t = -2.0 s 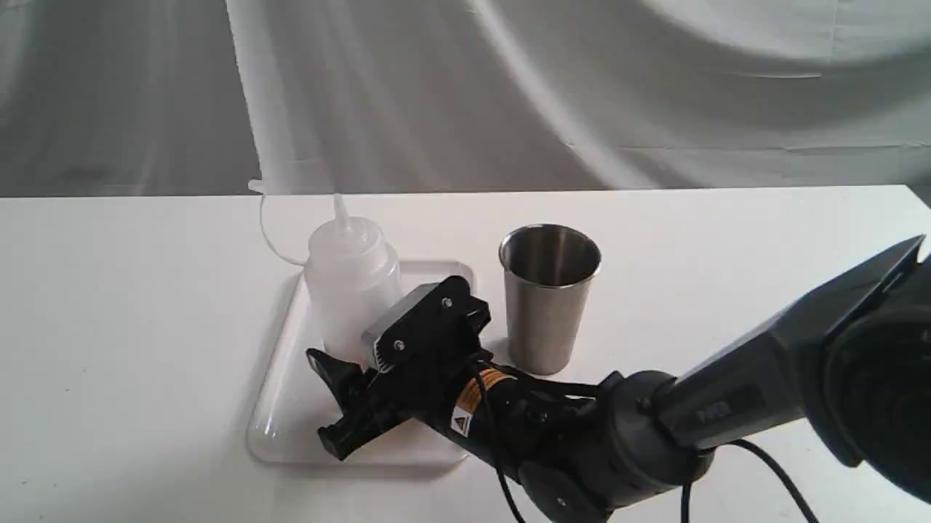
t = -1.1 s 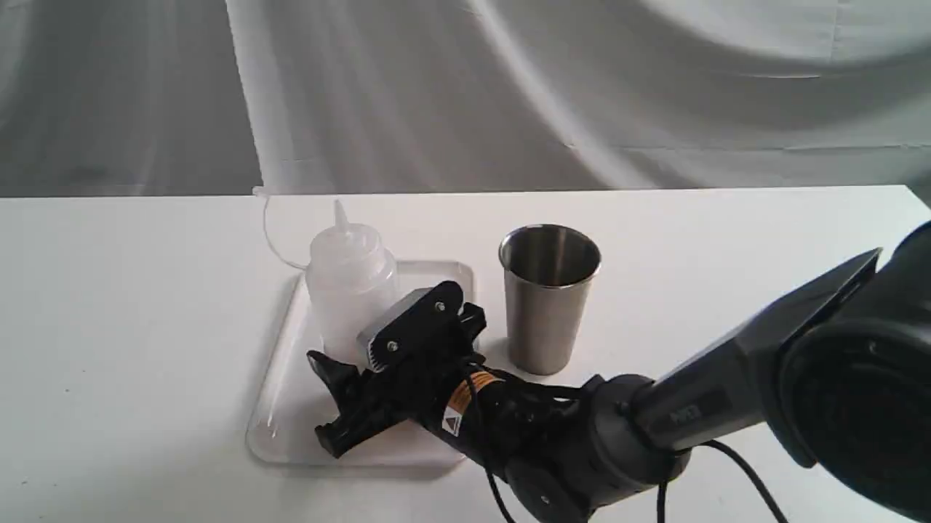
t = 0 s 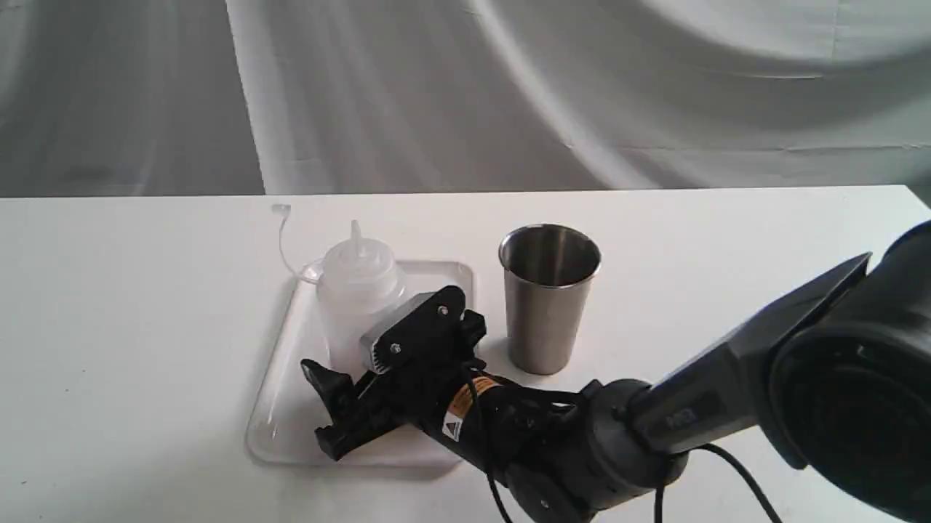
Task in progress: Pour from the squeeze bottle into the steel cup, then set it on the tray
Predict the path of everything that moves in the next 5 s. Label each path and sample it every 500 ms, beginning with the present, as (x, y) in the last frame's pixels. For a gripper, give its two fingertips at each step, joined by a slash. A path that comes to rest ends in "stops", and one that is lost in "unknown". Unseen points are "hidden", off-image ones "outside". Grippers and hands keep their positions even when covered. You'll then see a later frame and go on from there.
robot's right gripper: (316, 368)/(384, 318) (313, 369)/(386, 318) (300, 382)/(389, 316) (301, 385)/(389, 318) (306, 388)/(396, 319) (315, 398)/(405, 319) (332, 410)/(424, 320) (357, 406)/(454, 304) (408, 343)/(523, 223) (500, 273)/(643, 139) (607, 279)/(758, 141)

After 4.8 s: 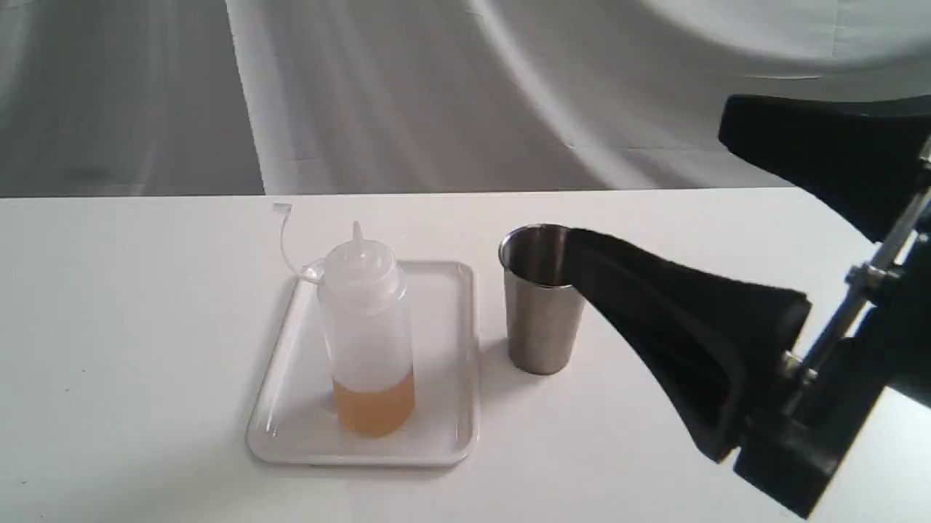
robot's right gripper: (574, 242)/(726, 115) (692, 319)/(772, 239) (780, 390)/(780, 390) (768, 457)/(768, 457) outside outside outside outside outside outside outside

